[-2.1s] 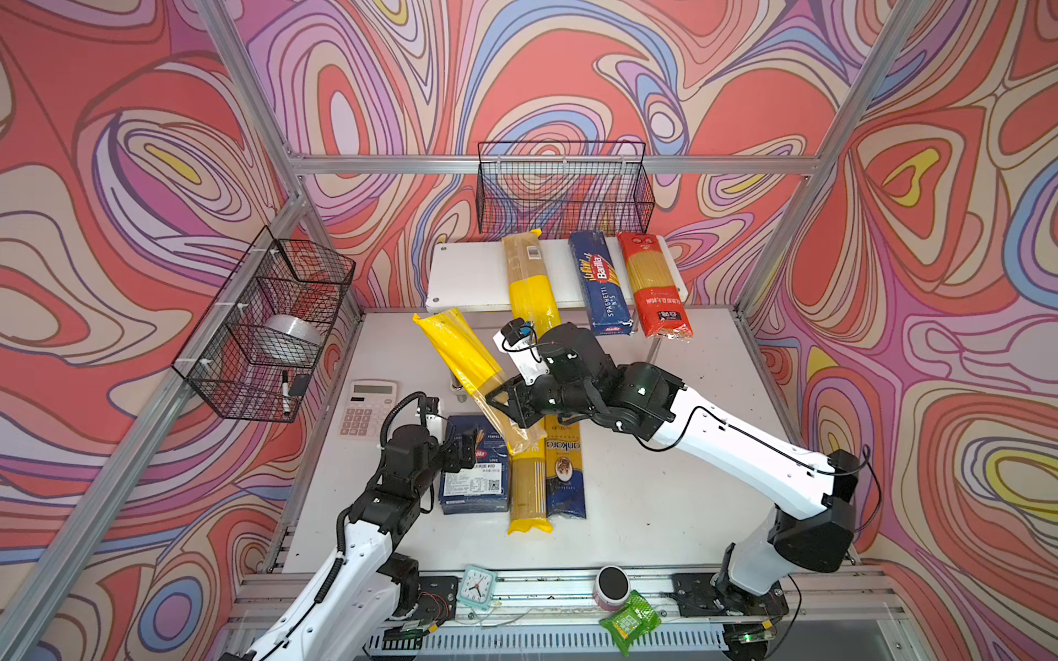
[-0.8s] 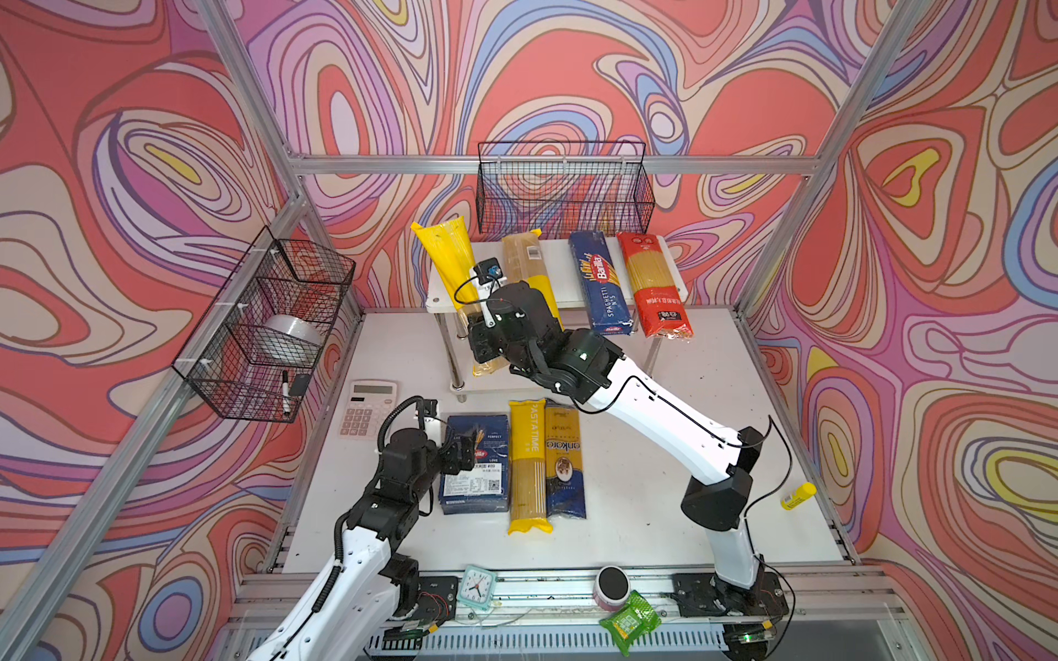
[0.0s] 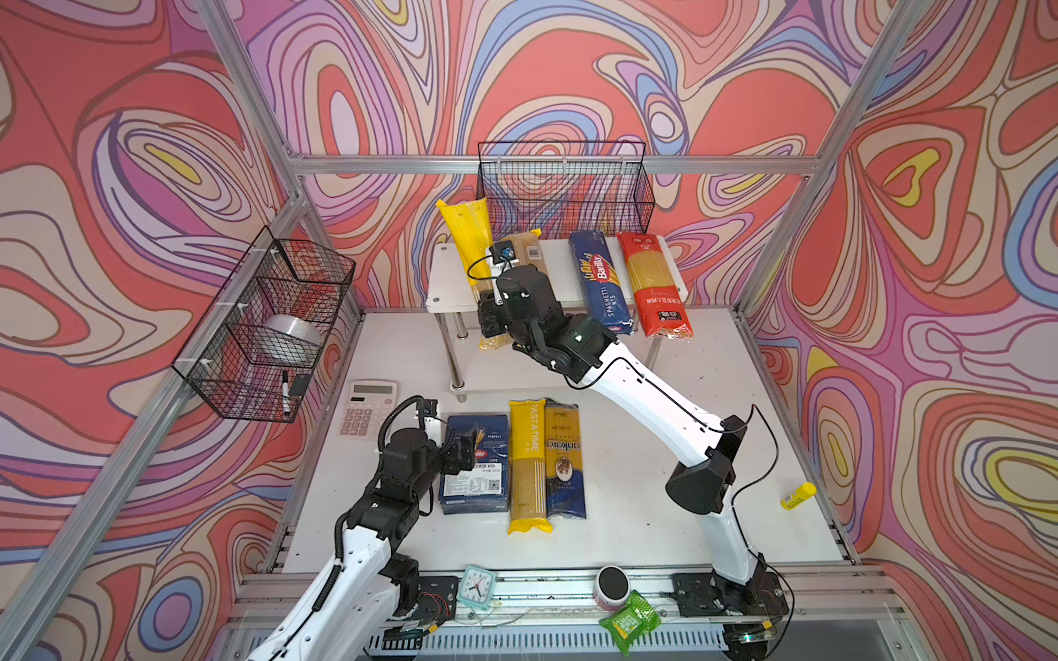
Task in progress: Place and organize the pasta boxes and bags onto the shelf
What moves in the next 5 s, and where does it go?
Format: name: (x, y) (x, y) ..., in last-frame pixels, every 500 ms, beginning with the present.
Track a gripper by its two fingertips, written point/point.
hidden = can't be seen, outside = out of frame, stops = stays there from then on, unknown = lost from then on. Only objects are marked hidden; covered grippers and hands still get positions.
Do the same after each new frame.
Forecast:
robot's right gripper: (484, 292)/(493, 290) (479, 286)/(498, 283) (475, 271)/(491, 267) (503, 315)/(505, 313) (490, 341)/(491, 340) (477, 339)/(478, 338) (485, 353)/(488, 351) (533, 427)/(537, 423) (572, 447)/(579, 443) (561, 471)/(588, 462) (553, 480)/(588, 470)

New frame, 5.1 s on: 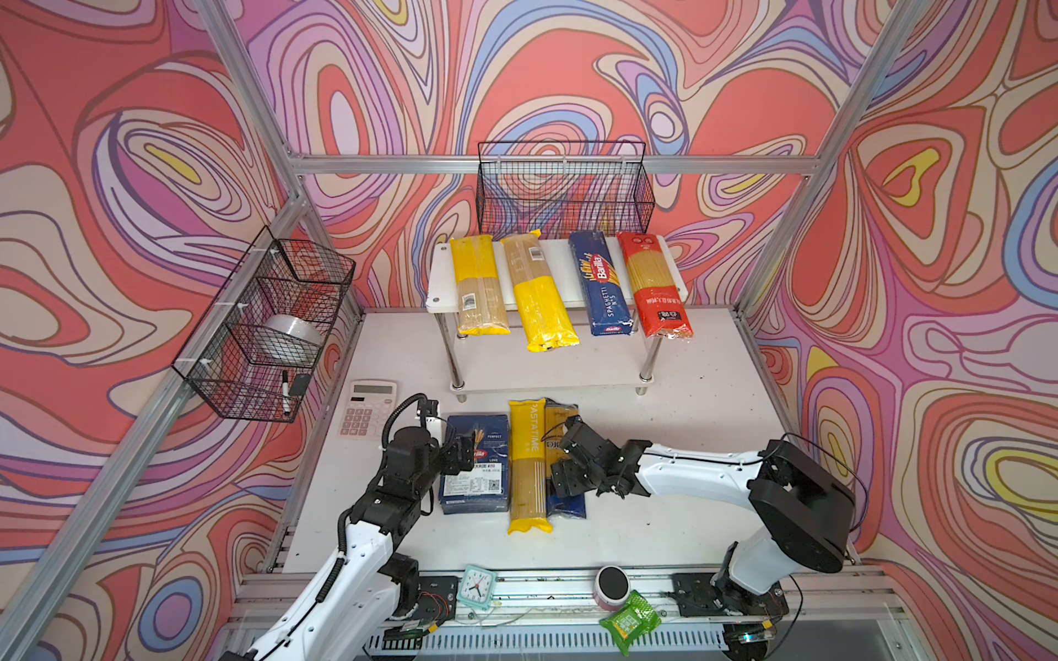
dark blue spaghetti bag: (564, 459) (567, 459) (570, 458) (572, 458) (572, 458) (572, 458) (575, 459) (585, 462) (594, 449) (605, 431) (611, 406)
robot's right gripper: (553, 479)/(588, 469) (554, 478)/(589, 469) (579, 473)/(614, 471) (560, 473)/(594, 463) (554, 476)/(589, 466) (558, 475)/(587, 466) (565, 472)/(580, 468) (580, 477)/(593, 474) (590, 465)/(601, 463) (601, 441)/(611, 439) (608, 418)/(618, 417)

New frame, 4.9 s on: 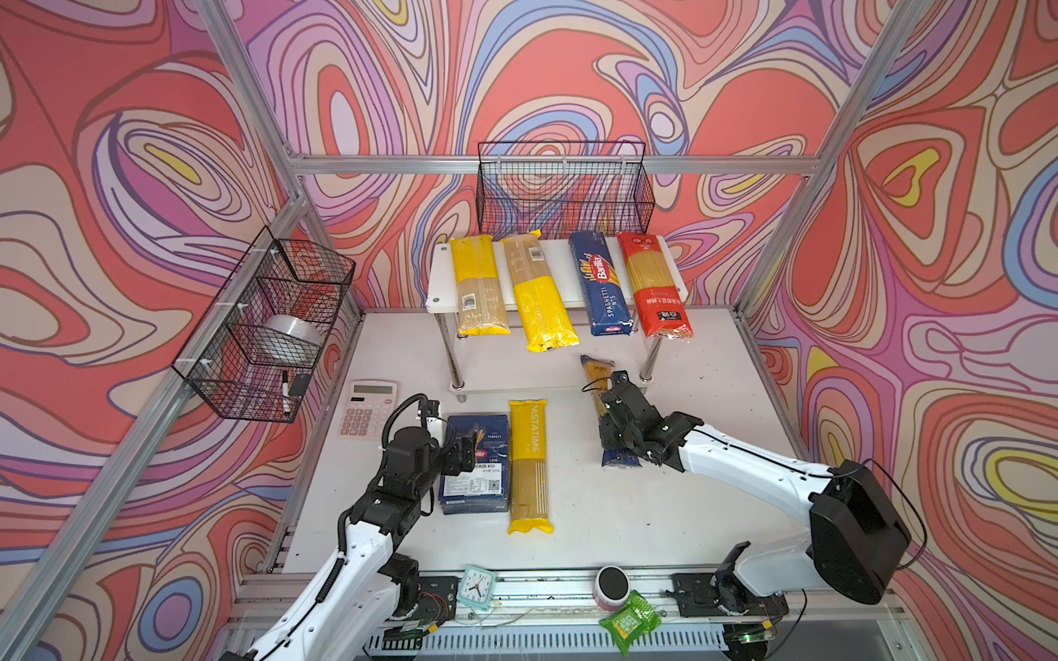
dark blue spaghetti bag: (610, 411) (615, 385) (619, 366) (620, 355) (621, 360) (622, 360) (621, 358) stops
robot's right gripper: (606, 423)/(616, 422) (610, 395)/(619, 394) (618, 380)/(627, 379) (619, 372)/(628, 371) (614, 368)/(638, 369) (617, 415)/(641, 417) (600, 419)/(620, 422) (593, 406)/(613, 409) (591, 402)/(611, 404) (599, 417)/(620, 417) (565, 457)/(588, 450)

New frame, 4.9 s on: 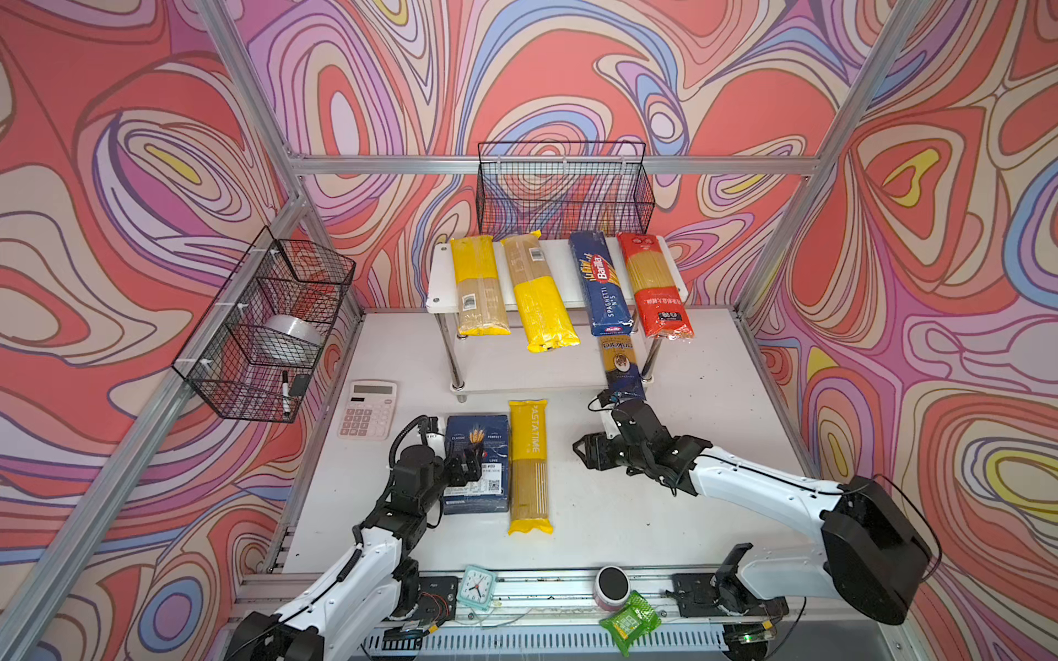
yellow spaghetti bag: (529, 466) (529, 466) (529, 466) (538, 466) (560, 459) (560, 459) (560, 459) (560, 459) (557, 457) (555, 453) (568, 457)
robot's right gripper: (574, 447)/(596, 442) (533, 480)/(559, 468) (529, 479)/(559, 468) (544, 478)/(574, 469) (571, 467)/(602, 459) (561, 477)/(594, 459) (559, 489)/(588, 466) (554, 482)/(578, 463) (554, 478)/(572, 465) (557, 473)/(565, 468) (565, 473)/(572, 469)

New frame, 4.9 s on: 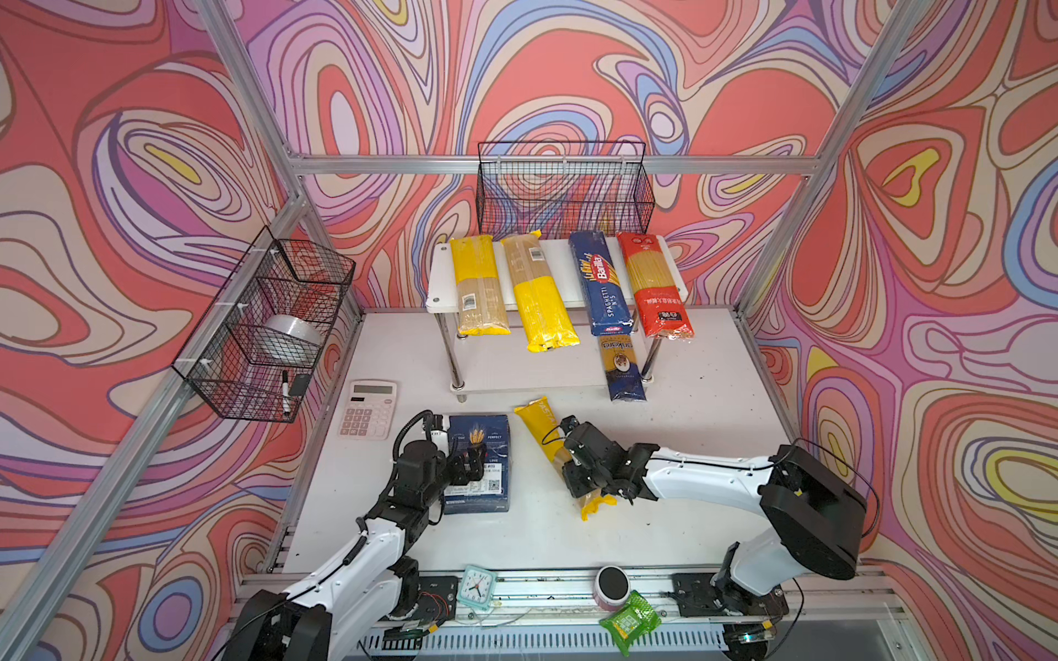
yellow spaghetti bag: (567, 458) (572, 451) (576, 428) (582, 402) (590, 381) (590, 368) (586, 356) stops
robot's right gripper: (564, 474)/(572, 470) (570, 465)/(578, 462) (575, 453)/(583, 450) (579, 413)/(586, 412) (587, 399)/(594, 398) (581, 385)/(588, 385) (578, 377)/(585, 377) (571, 364)/(590, 365) (580, 382)/(603, 384) (569, 418)/(589, 416) (556, 423)/(575, 422)

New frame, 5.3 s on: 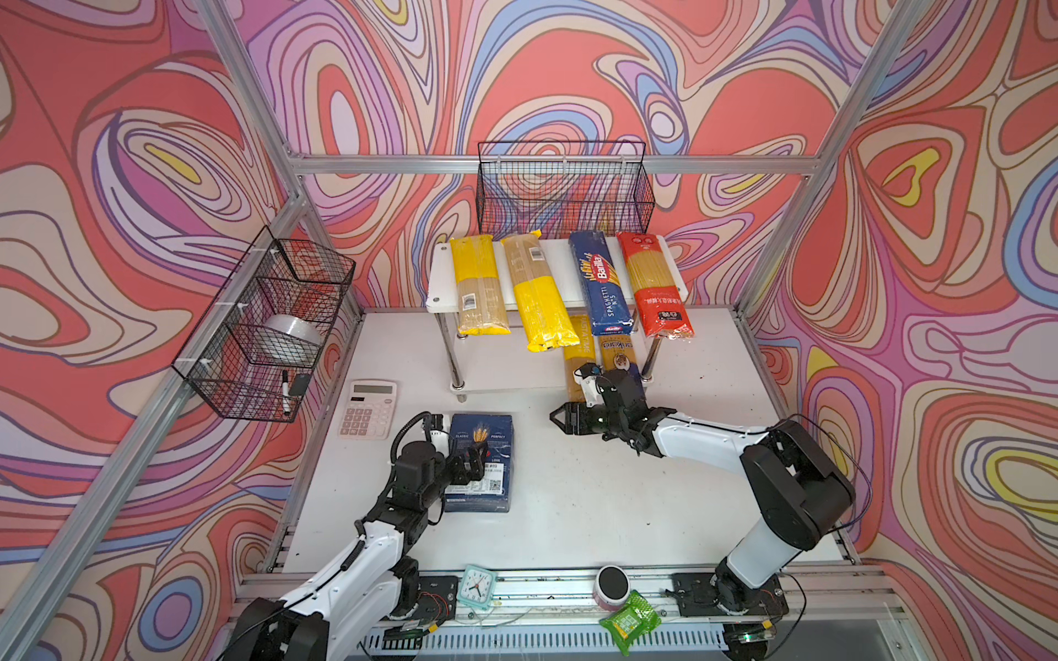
wide blue pasta box: (478, 463) (478, 463) (478, 463) (478, 463) (486, 464) (505, 467) stops
robot's left gripper: (449, 445)/(486, 446) (449, 445)/(486, 445) (441, 422)/(480, 419) (442, 423)/(482, 419) (461, 421)/(498, 419) (499, 416)/(533, 422) (471, 425)/(511, 426) (444, 468)/(484, 456) (452, 490)/(490, 476) (476, 486)/(508, 473) (479, 473)/(513, 463)
robot's right gripper: (551, 416)/(570, 415) (550, 415)/(570, 413) (563, 429)/(583, 425) (570, 429)/(590, 424) (577, 432)/(596, 427) (575, 443)/(596, 438) (550, 440)/(567, 432) (540, 435)/(558, 426) (532, 433)/(550, 424) (533, 442)/(549, 434) (539, 448)/(554, 441)

